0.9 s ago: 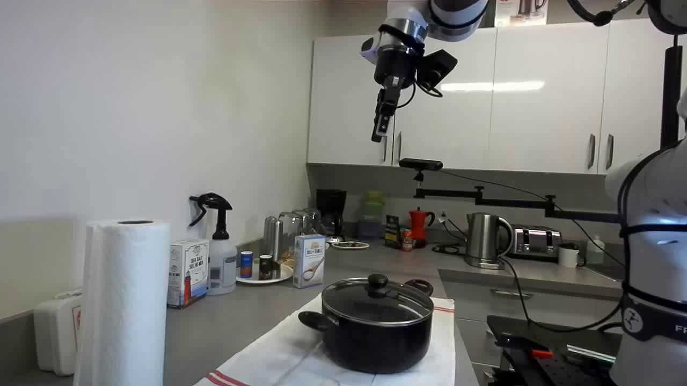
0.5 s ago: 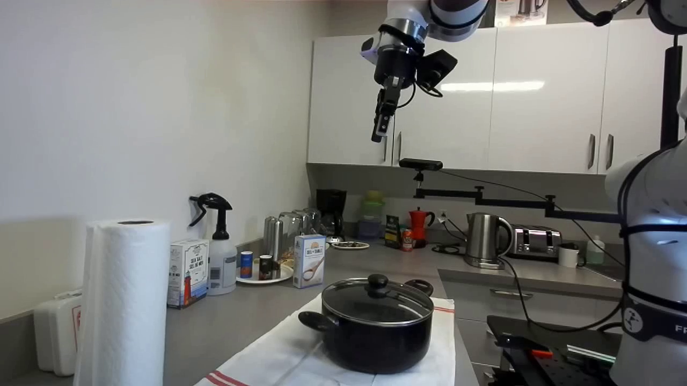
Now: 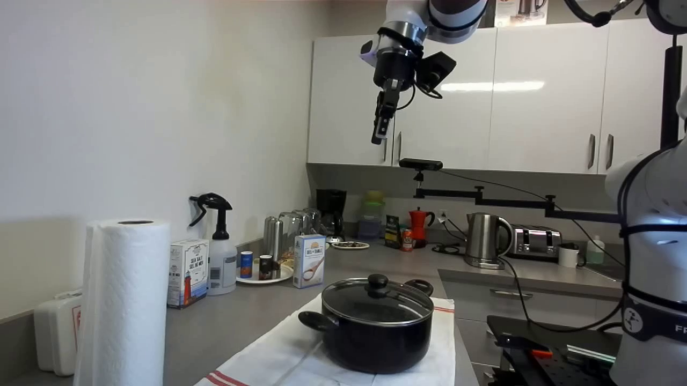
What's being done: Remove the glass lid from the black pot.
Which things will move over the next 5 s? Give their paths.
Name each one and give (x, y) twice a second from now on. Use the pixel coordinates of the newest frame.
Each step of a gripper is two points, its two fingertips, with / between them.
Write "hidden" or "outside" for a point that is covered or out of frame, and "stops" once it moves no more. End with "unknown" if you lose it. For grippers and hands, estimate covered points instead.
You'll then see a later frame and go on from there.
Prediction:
glass lid with black knob: (378, 300) (378, 300) (378, 300) (378, 300) (378, 300) (378, 300) (378, 300) (378, 299) (371, 279) (365, 269) (365, 302)
gripper: (375, 144)/(379, 140) (372, 174)/(371, 173) (371, 216)/(362, 221) (387, 249)/(378, 257) (393, 263)/(384, 273) (386, 273)/(375, 283) (381, 282)/(373, 290) (379, 282)/(373, 288) (373, 261)/(368, 267) (366, 250)/(362, 256) (362, 274)/(363, 284)

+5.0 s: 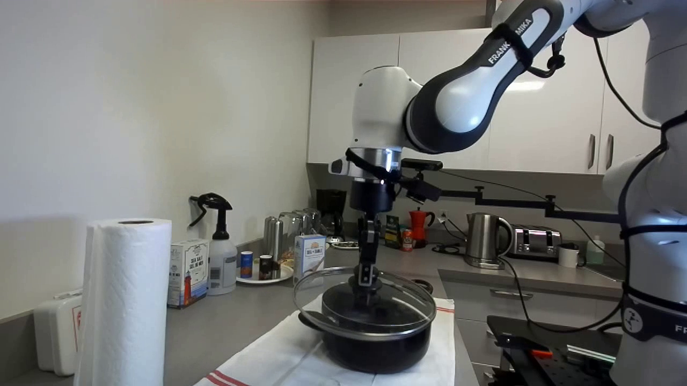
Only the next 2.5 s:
glass lid with black knob: (365, 302) (383, 362) (386, 379) (380, 385) hidden hidden
gripper: (362, 274)/(363, 284) (374, 328)/(385, 348) (383, 373)/outside outside outside outside

